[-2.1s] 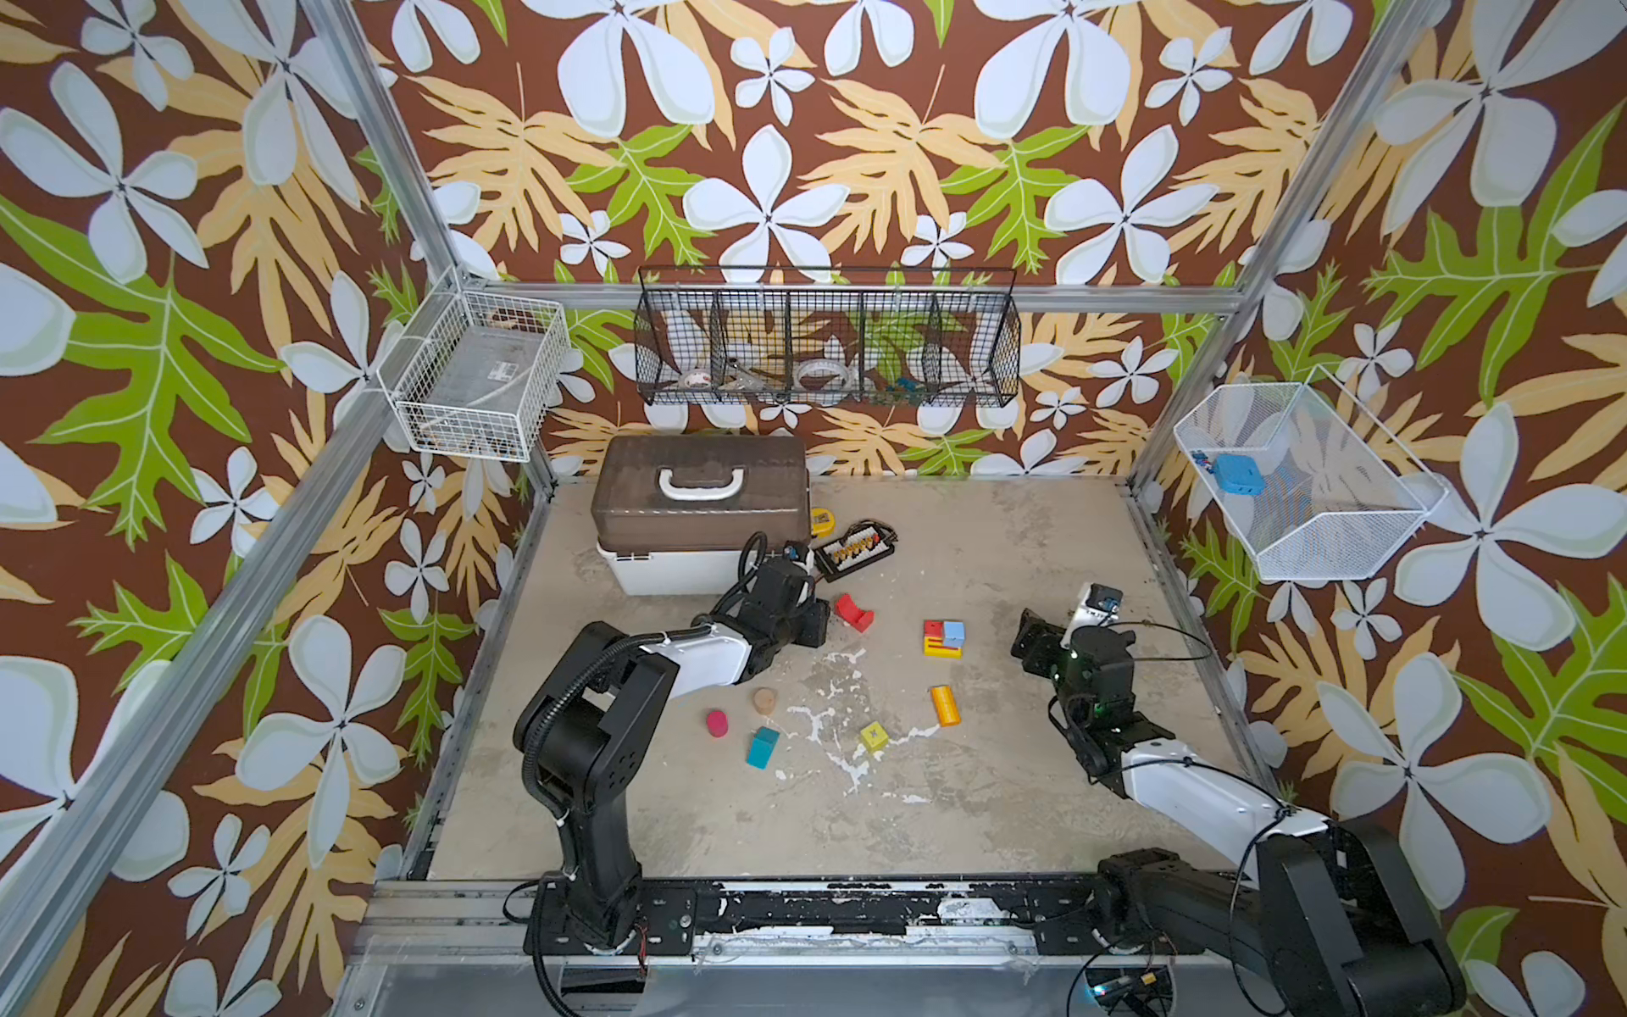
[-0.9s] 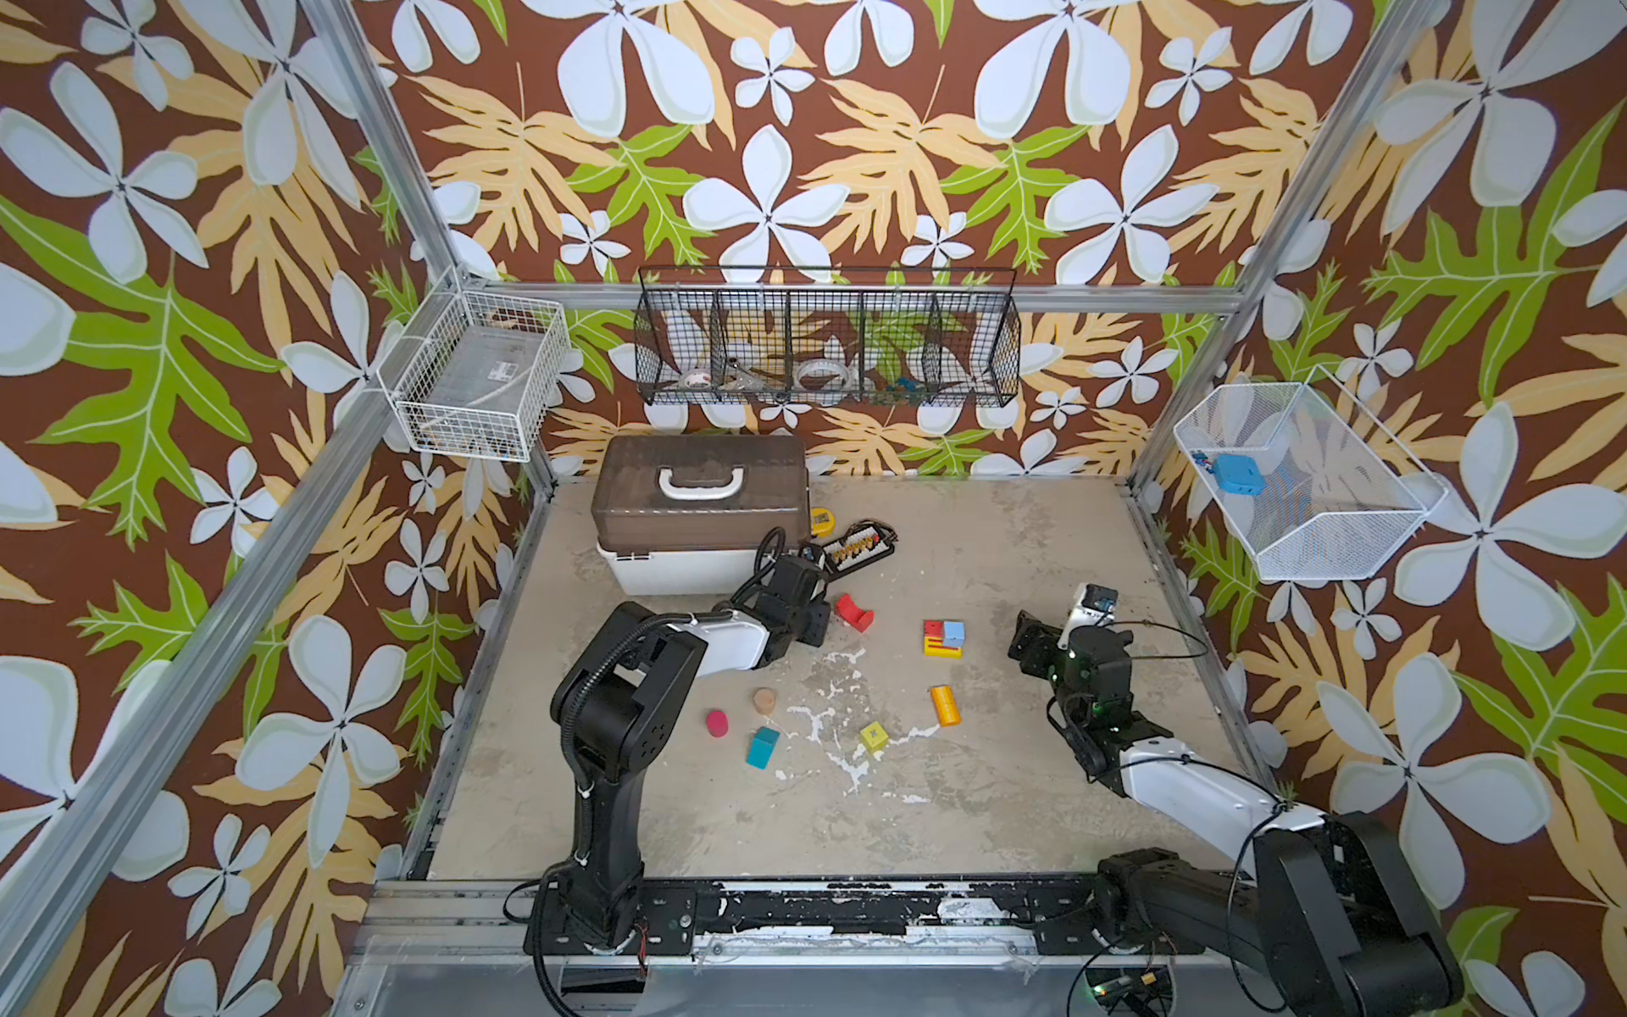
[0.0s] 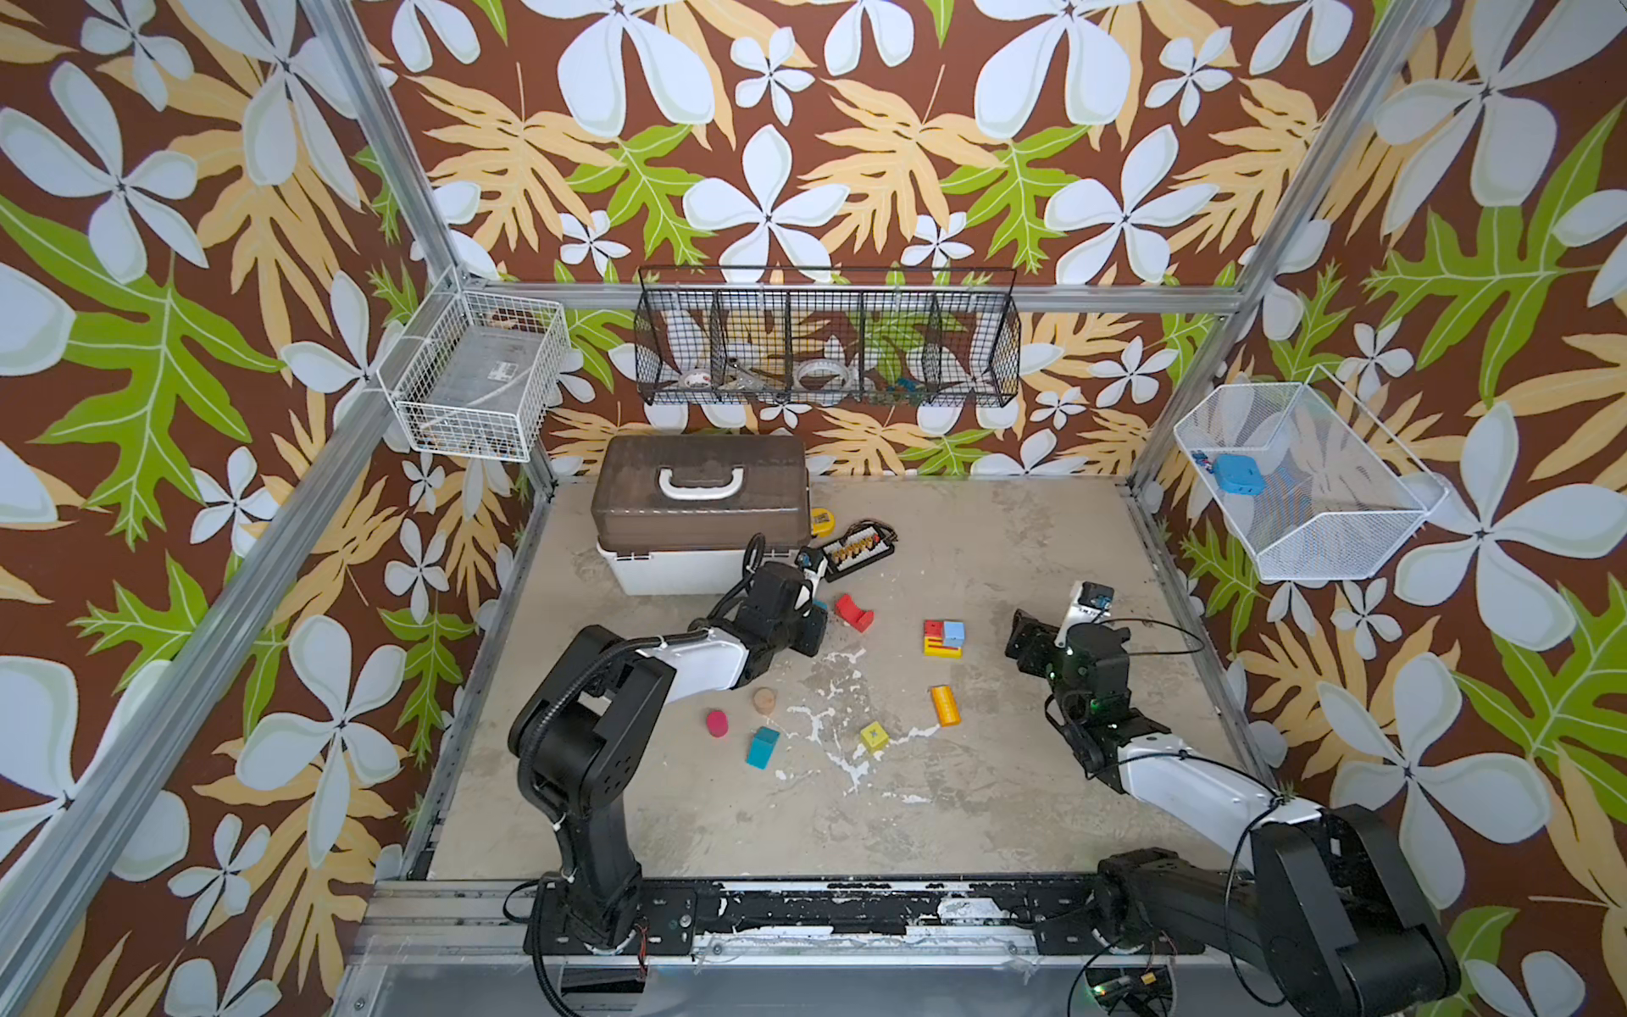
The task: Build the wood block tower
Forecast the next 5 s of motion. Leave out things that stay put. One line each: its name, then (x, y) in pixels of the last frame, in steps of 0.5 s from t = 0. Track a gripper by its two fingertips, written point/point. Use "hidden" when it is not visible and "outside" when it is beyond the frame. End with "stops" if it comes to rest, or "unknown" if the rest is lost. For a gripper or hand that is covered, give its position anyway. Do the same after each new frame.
teal wooden block: hidden (849, 587) (884, 608) (914, 624) (927, 629) stops
robot's left gripper: (809, 609)/(826, 616) (850, 584)/(863, 598) (892, 599)/(898, 616) (915, 615)/(919, 633) (932, 623)/(933, 640) (935, 629)/(936, 646) (938, 626)/(939, 642) (940, 626)/(941, 643) (931, 606)/(938, 659) (899, 548)/(928, 609) (645, 631)/(708, 629)

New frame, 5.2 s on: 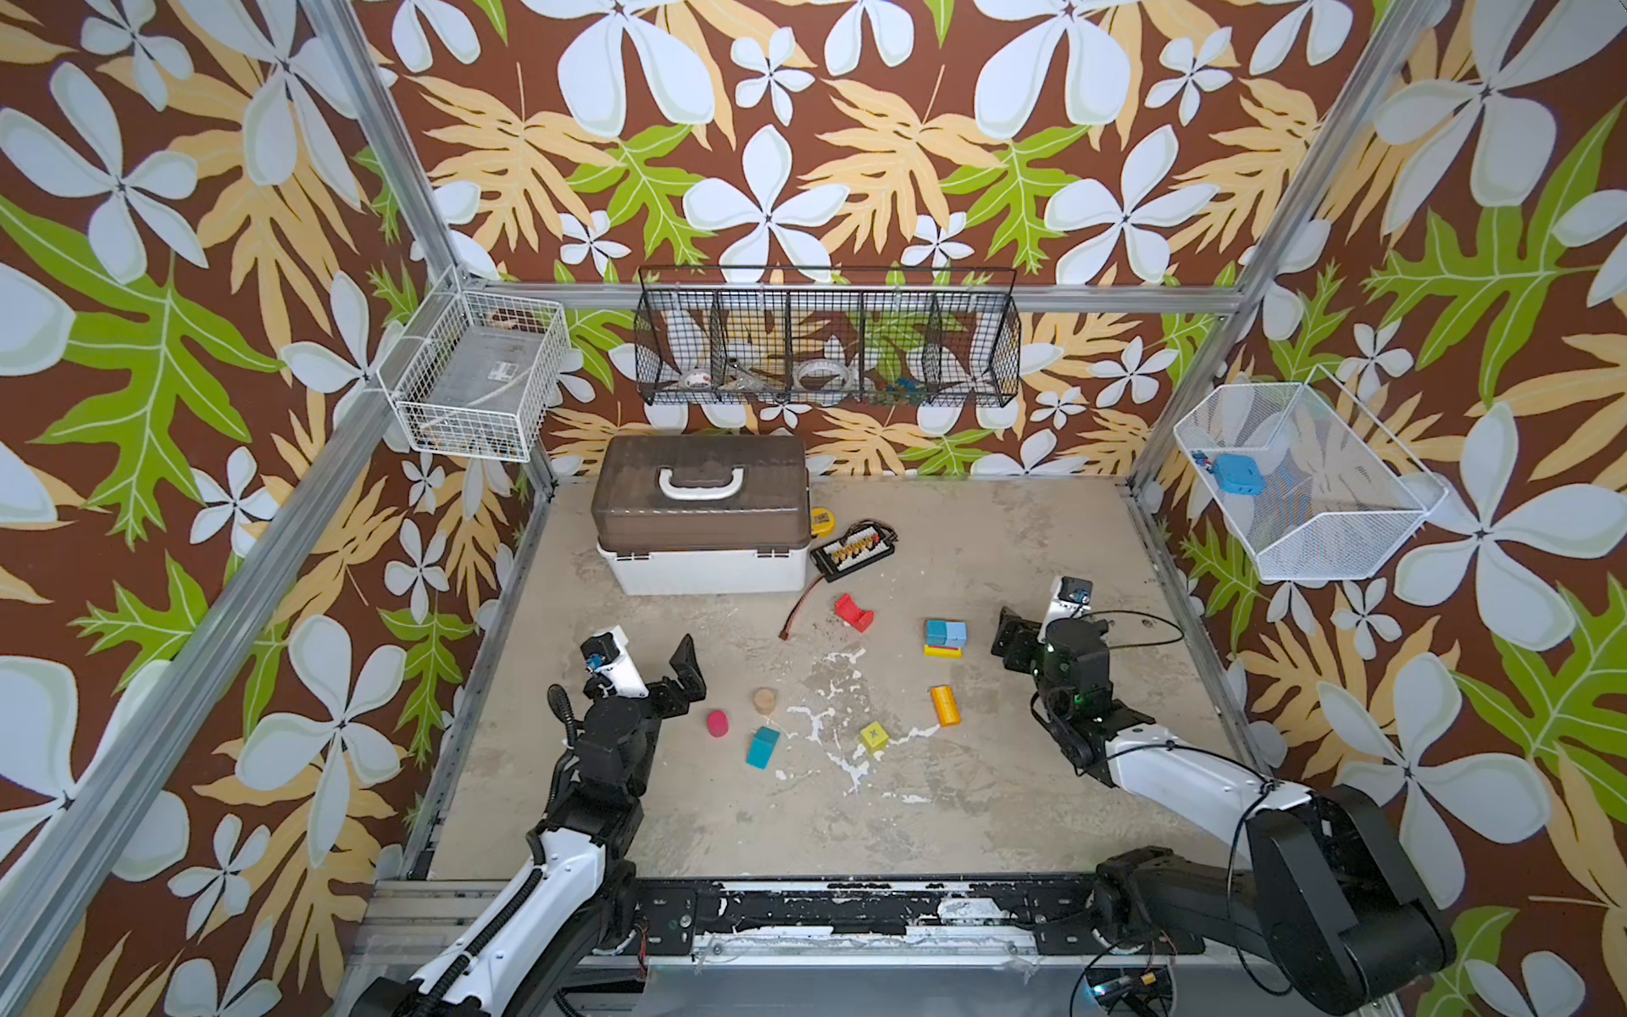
red arch block: (852, 613) (852, 613) (852, 613) (852, 613) (852, 613) (852, 613) (852, 615) (851, 618) (860, 615) (915, 606) (962, 623)
robot's right gripper: (1003, 610)/(1055, 621) (993, 613)/(1040, 622) (920, 601)/(953, 604) (859, 618)/(891, 618) (848, 614)/(878, 613) (859, 612)/(883, 612) (861, 617)/(876, 617) (856, 614)/(875, 613) (865, 608)/(870, 608) (939, 602)/(944, 602) (981, 622)/(986, 622)

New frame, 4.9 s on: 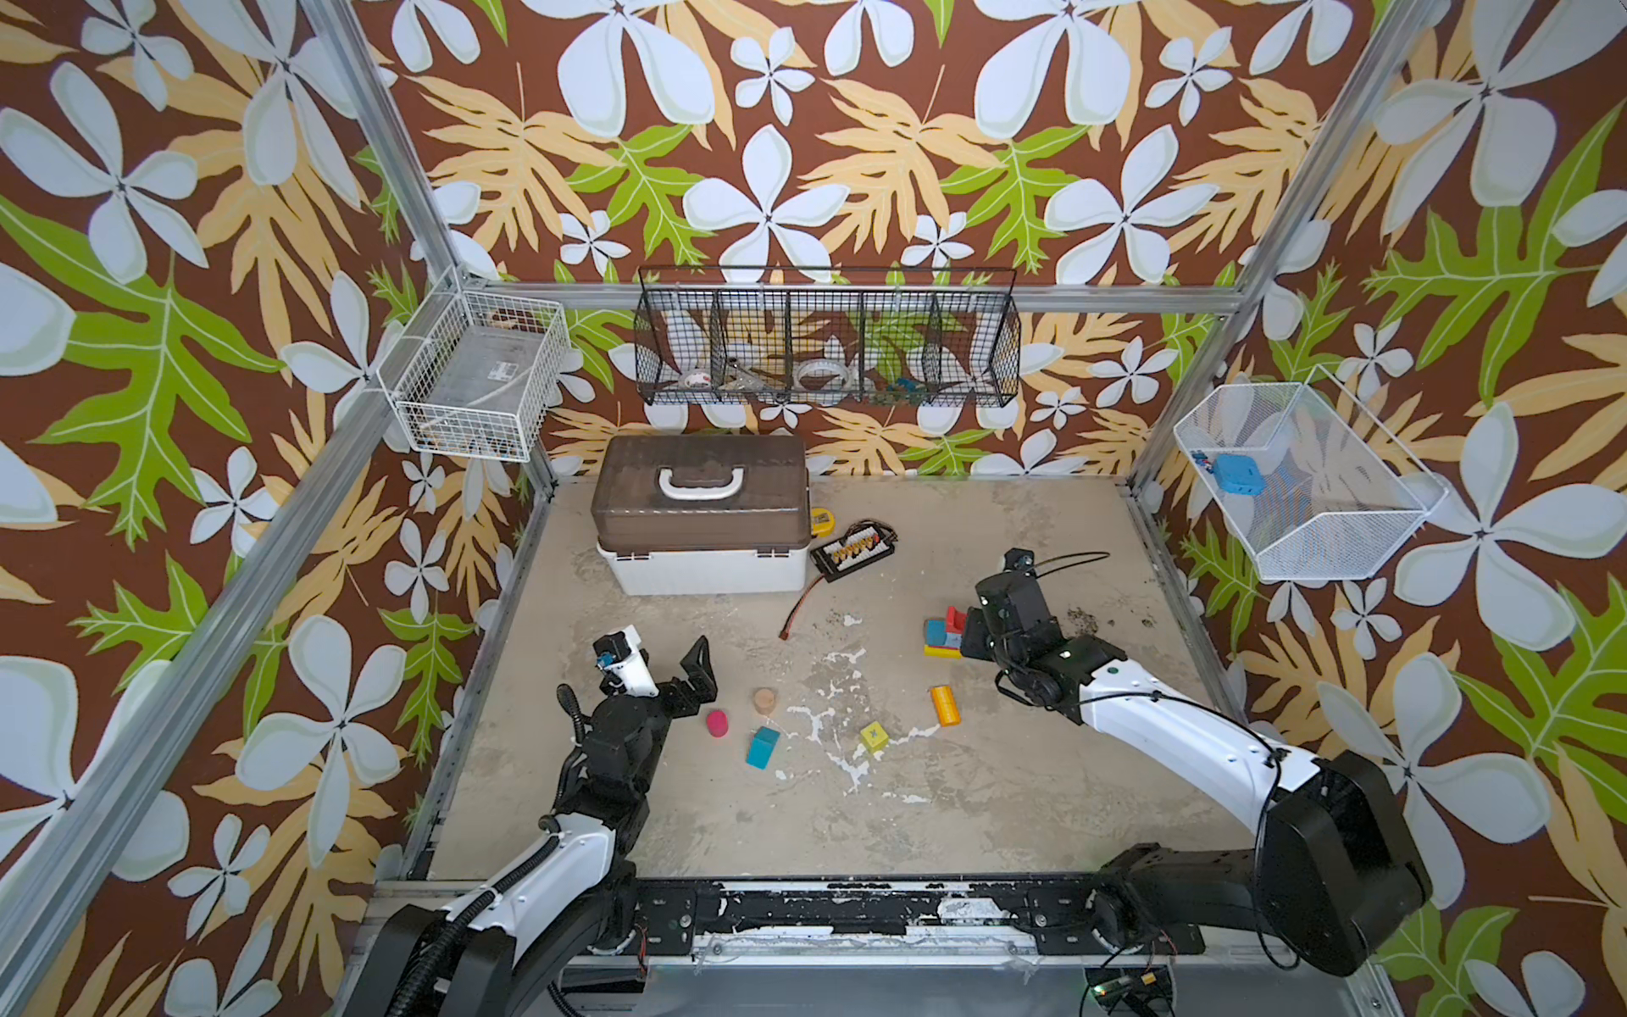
robot's left gripper: (646, 652)/(703, 640) (704, 651)/(759, 663) (732, 650)/(783, 673) (732, 651)/(783, 674) (734, 649)/(785, 671) (735, 648)/(786, 670) (735, 648)/(786, 670) (736, 648)/(787, 670) (736, 647)/(787, 668) (729, 642)/(783, 660) (716, 645)/(772, 657)
robot's right gripper: (979, 619)/(984, 620) (969, 626)/(974, 626) (962, 626)/(966, 627) (961, 622)/(966, 623) (957, 620)/(962, 621) (959, 620)/(969, 621) (960, 620)/(971, 622) (960, 619)/(967, 620) (956, 619)/(975, 622) (963, 633)/(1002, 641) (937, 716)/(975, 719)

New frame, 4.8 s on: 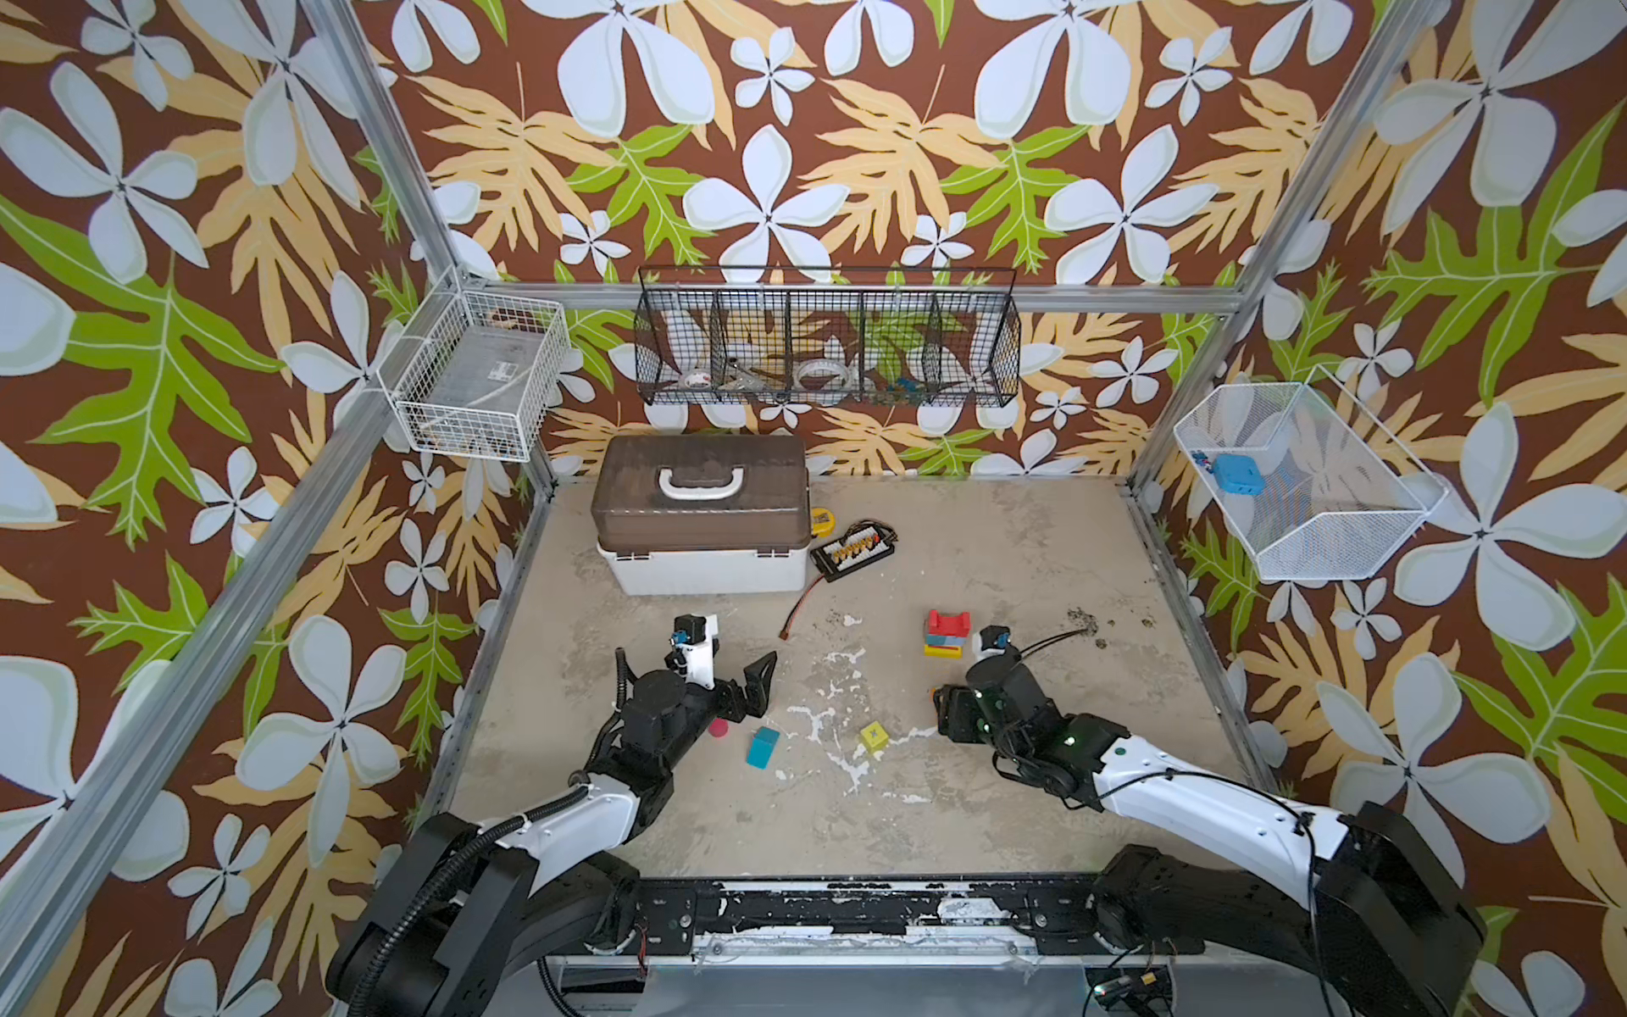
robot's right gripper: (936, 695)/(976, 698) (944, 720)/(981, 723) (976, 715)/(1013, 723) (954, 719)/(991, 725) (957, 720)/(991, 725) (949, 714)/(1002, 720) (932, 700)/(987, 702) (938, 707)/(982, 707) (940, 704)/(977, 705) (946, 690)/(977, 691) (956, 645)/(989, 650)

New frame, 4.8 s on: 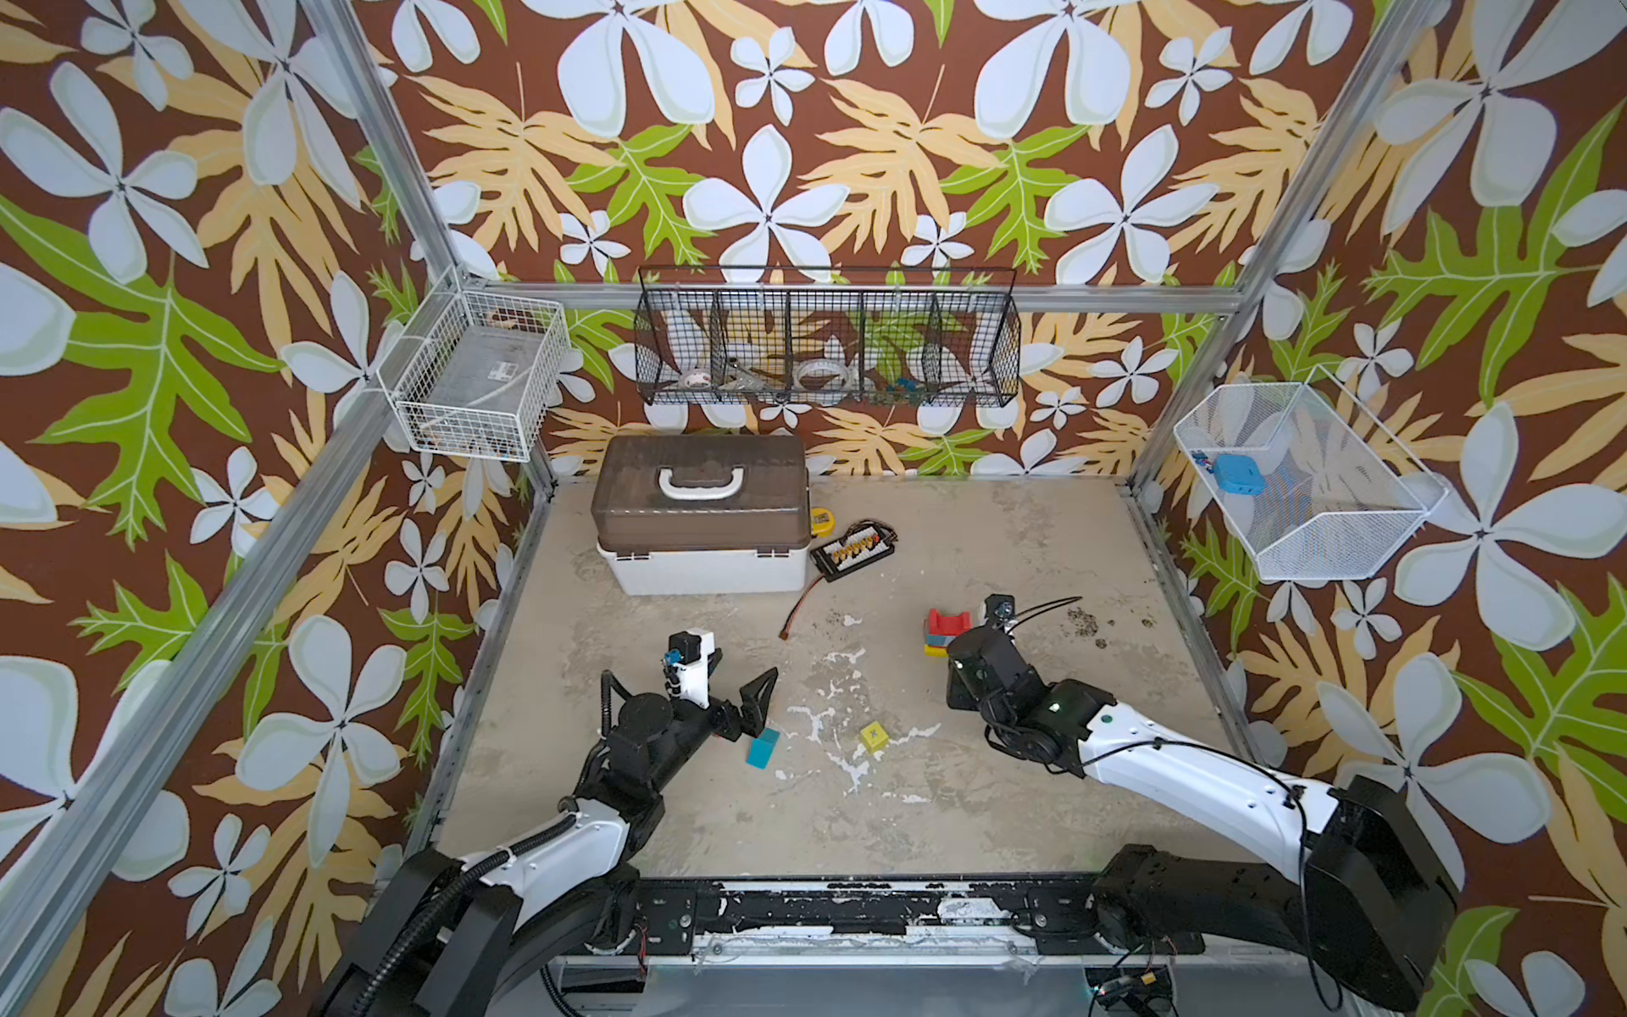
robot's right gripper: (954, 662)/(986, 665) (957, 624)/(991, 629) (945, 593)/(978, 597) (938, 598)/(970, 600) (931, 606)/(962, 607) (933, 612)/(964, 613) stops

